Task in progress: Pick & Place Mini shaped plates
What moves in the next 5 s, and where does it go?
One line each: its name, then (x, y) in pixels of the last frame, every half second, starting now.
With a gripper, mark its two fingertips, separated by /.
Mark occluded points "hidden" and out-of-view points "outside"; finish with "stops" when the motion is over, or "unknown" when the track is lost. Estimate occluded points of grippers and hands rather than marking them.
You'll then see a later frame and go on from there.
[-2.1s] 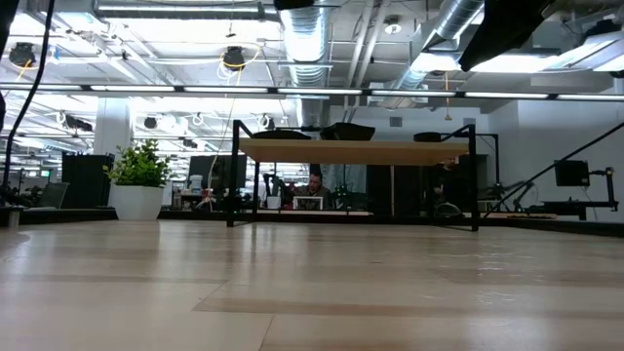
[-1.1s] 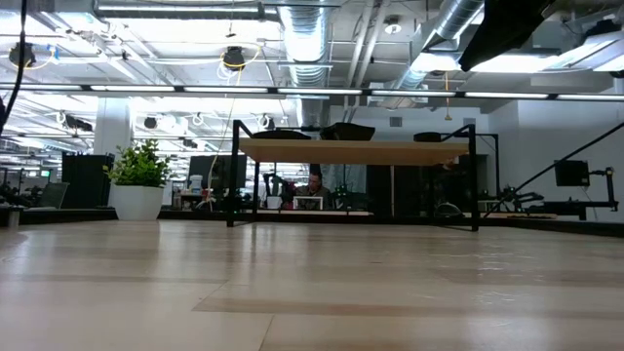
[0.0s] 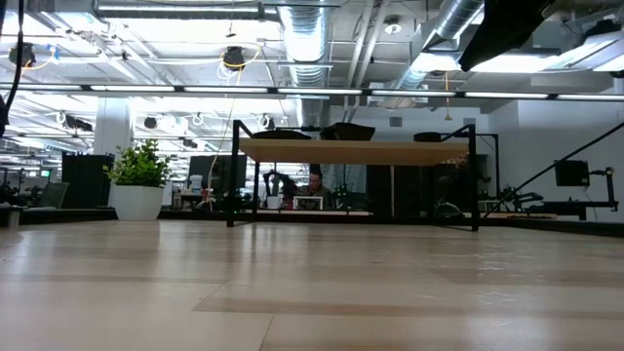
small dark plate: hidden hidden hidden hidden hidden hidden hidden hidden (306, 21) (304, 40) (303, 57)
robot's left gripper: outside outside outside outside outside outside outside outside (294, 29)/(294, 29) (286, 47)/(287, 46) (289, 67)/(289, 67)

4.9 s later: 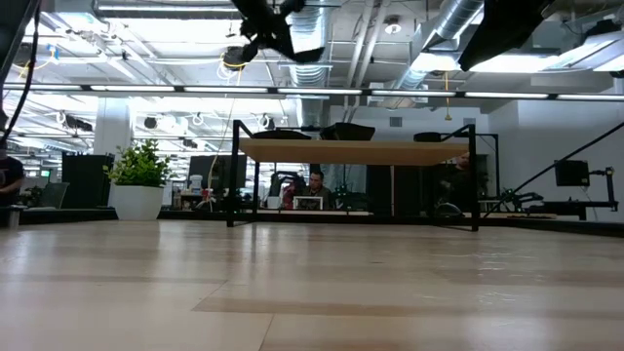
small dark plate: (303, 56) (300, 62) (299, 69) (303, 75) (304, 93) (293, 101) (290, 113) (286, 119) (284, 121) (285, 124) (286, 127)
robot's left gripper: (294, 58)/(294, 58) (291, 62)/(291, 62) (285, 75)/(285, 75) (285, 79)/(285, 79) (294, 97)/(294, 97) (290, 101)/(290, 101) (263, 106)/(263, 106) (274, 117)/(274, 117) (271, 125)/(271, 125) stops

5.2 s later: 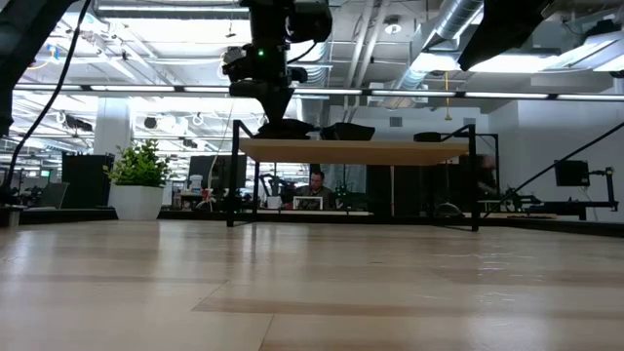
robot's left gripper: (273, 129)/(274, 129) (274, 130)/(274, 129) (273, 130)/(273, 130) (273, 130)/(273, 130) (270, 131)/(272, 130) (271, 132)/(275, 130) (272, 121)/(277, 120) (248, 71)/(255, 67) (191, 72)/(201, 69) (160, 32)/(169, 28) (167, 7)/(175, 3)
robot's right gripper: (461, 60)/(463, 65) (461, 60)/(463, 65) (461, 60)/(463, 65) (461, 60)/(463, 65) (461, 60)/(463, 65) (461, 60)/(463, 65) (461, 60)/(463, 65) (458, 57)/(460, 63) (456, 55)/(459, 61) (456, 55)/(459, 61) outside

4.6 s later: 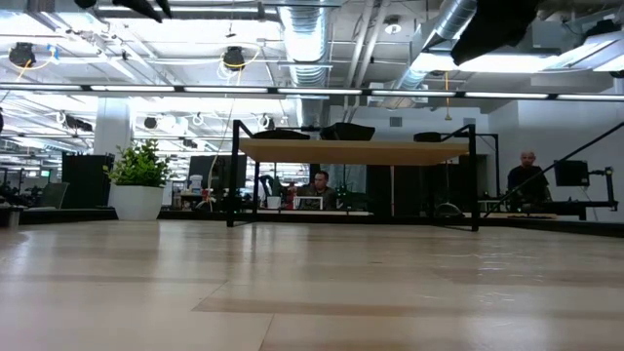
robot's left gripper: (163, 24)/(172, 21) (166, 5)/(174, 1) outside outside outside outside (150, 4)/outside (158, 33)/(150, 22) (159, 39)/(151, 30) stops
robot's right gripper: (454, 54)/(457, 60) outside outside outside outside outside outside outside/(539, 14) (557, 38)/(526, 59) (567, 22)/(529, 42) (577, 11)/(539, 44)

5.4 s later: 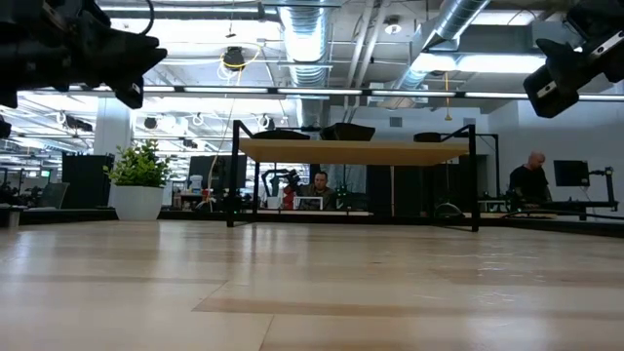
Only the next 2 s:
robot's left gripper: (166, 54)/(158, 45) (171, 70)/(164, 62) (163, 47)/(156, 38) stops

